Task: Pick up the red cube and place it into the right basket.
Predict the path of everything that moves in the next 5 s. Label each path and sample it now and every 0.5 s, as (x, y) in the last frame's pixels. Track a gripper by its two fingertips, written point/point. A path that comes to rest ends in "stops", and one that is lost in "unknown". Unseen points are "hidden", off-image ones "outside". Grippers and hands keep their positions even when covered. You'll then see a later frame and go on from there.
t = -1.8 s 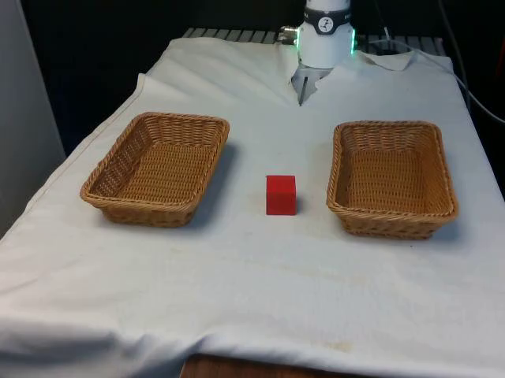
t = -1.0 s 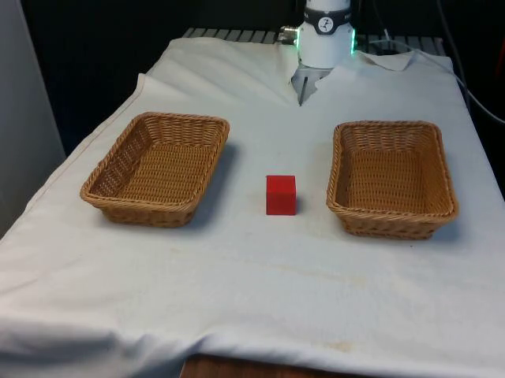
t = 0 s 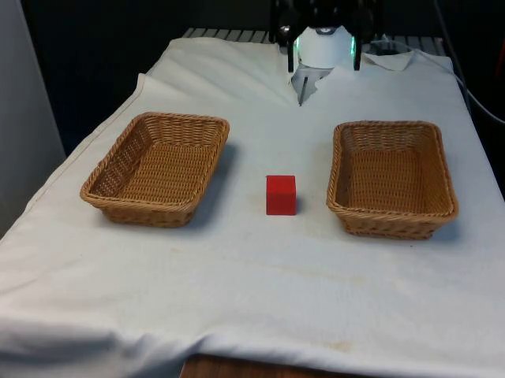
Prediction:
red cube: (281, 195) (281, 195) (281, 195) (281, 195) (281, 195) (281, 195) (281, 195) (281, 195) (280, 195) (275, 194) (274, 178)
black two-finger gripper: (290, 72)/(357, 70) (279, 96)/(343, 95) (268, 120)/(330, 120) (258, 143)/(318, 143) (253, 158)/(312, 159) (249, 174)/(306, 175) (246, 189)/(302, 191) (246, 197)/(301, 199) (249, 198)/(297, 201) (254, 200)/(292, 202) (257, 184)/(291, 186)

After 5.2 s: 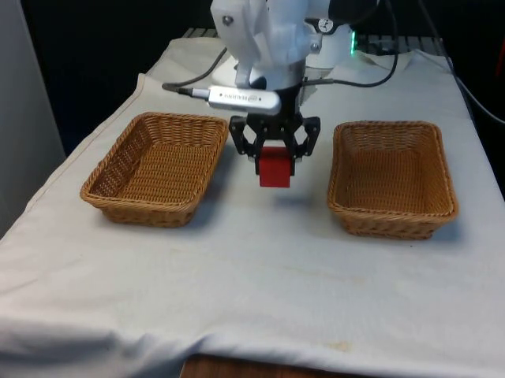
red cube: (275, 167) (276, 136) (248, 127) (219, 119) (191, 120) (163, 127) (151, 141) (150, 161) stops
black two-finger gripper: (257, 174)/(293, 176) (258, 144)/(294, 145) (230, 134)/(266, 135) (203, 126)/(238, 126) (175, 127)/(210, 127) (148, 135)/(181, 135) (135, 150)/(169, 149) (134, 169)/(168, 167) (131, 169)/(171, 165) (129, 160)/(178, 155) (132, 139)/(184, 135)

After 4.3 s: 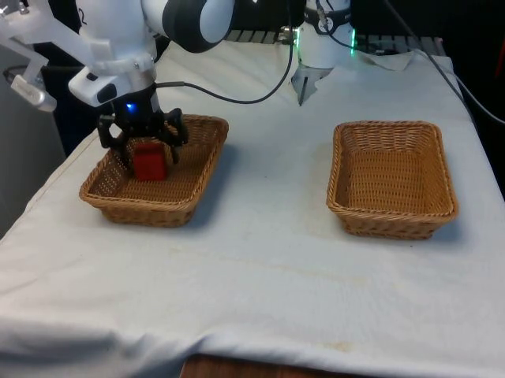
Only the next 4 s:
black two-finger gripper: (128, 168)/(176, 163) (131, 147)/(182, 143) (134, 127)/(187, 123) (140, 107)/(195, 102) (159, 90)/(217, 85) (169, 78)/(228, 74) (181, 67)/(240, 64) (204, 59)/(266, 57) (232, 58)/(297, 57)

